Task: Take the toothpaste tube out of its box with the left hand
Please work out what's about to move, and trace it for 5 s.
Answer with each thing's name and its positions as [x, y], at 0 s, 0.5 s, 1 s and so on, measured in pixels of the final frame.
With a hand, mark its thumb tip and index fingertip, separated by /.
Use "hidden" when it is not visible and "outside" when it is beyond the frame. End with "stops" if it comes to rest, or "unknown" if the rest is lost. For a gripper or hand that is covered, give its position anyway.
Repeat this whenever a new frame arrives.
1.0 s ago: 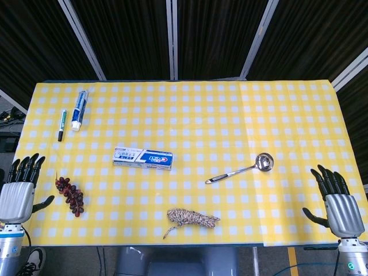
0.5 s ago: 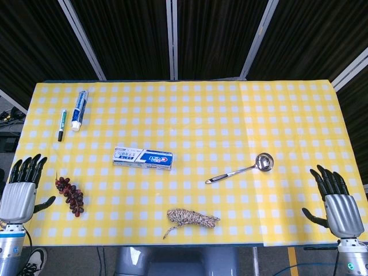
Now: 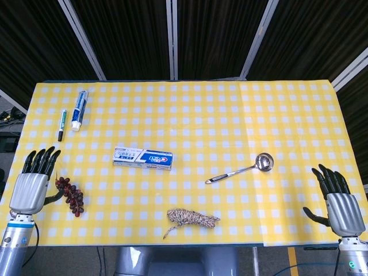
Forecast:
blue and white toothpaste box: [143, 159] [143, 159] [143, 159] [143, 159] [143, 159] [143, 159] [145, 155] [158, 146] [169, 139] [170, 138] [166, 142]
left robot hand: [63, 190]/[60, 151] [98, 172]/[105, 138] [127, 169]/[139, 139] [142, 172]/[153, 144] [149, 172]/[160, 146] [152, 172]/[162, 150] [154, 168]/[163, 150] [163, 160]/[173, 142] [171, 153]/[179, 134] [171, 150]/[178, 131] [167, 153]/[175, 134]
right robot hand: [304, 208]/[312, 168] [306, 206]/[316, 167] [310, 204]/[321, 165] [313, 203]/[327, 163] [316, 201]/[332, 162] [319, 200]/[336, 161] [319, 201]/[336, 161] [319, 201]/[336, 161] [318, 201]/[335, 161] [317, 202]/[333, 162] [316, 203]/[331, 163]

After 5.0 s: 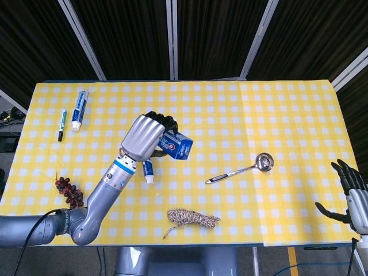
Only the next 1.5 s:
blue and white toothpaste box: [166, 142] [141, 147] [159, 151] [175, 137]
left robot hand: [167, 153]/[175, 134] [144, 161]/[154, 143] [125, 165]/[135, 128] [75, 193]/[73, 155]
right robot hand: [316, 203]/[331, 163] [313, 204]/[328, 164] [312, 205]/[325, 165] [307, 205]/[317, 166]

